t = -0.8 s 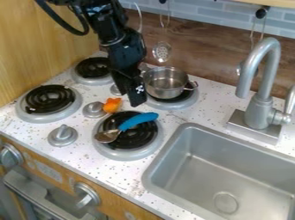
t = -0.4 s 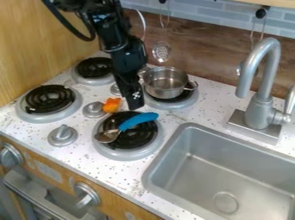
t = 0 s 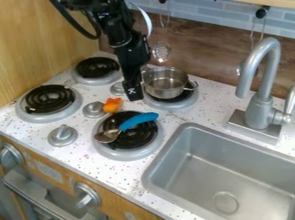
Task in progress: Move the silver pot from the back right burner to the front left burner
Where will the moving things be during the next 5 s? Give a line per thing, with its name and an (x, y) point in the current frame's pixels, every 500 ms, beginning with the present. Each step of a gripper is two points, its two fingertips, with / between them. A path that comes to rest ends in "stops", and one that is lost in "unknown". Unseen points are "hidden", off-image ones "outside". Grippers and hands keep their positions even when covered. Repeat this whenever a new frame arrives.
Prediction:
silver pot: (166, 83) (167, 81) (168, 80) (168, 80) (168, 80) (161, 83) (154, 85) (142, 78) (125, 64) (90, 59) (52, 64)
black robot gripper: (136, 99)/(132, 86) (139, 102)/(139, 88) (143, 103)/(145, 90) (149, 101)/(151, 90) (155, 98)/(157, 90) (151, 102)/(152, 94) (146, 105)/(147, 99) (138, 99)/(138, 93) (127, 86)/(127, 80) (97, 80)/(96, 74) (60, 84)/(60, 79)

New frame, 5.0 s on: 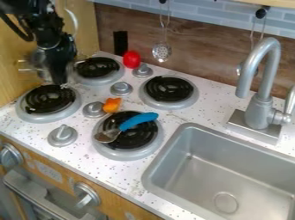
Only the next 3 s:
silver pot: (52, 64) (45, 76) (39, 84) (36, 87) (33, 90) stops
black robot gripper: (60, 84)/(60, 79) (55, 95)/(54, 90) (50, 103)/(50, 97) (47, 106)/(47, 101) (45, 110)/(45, 102) (44, 112)/(44, 100) (46, 115)/(43, 99)

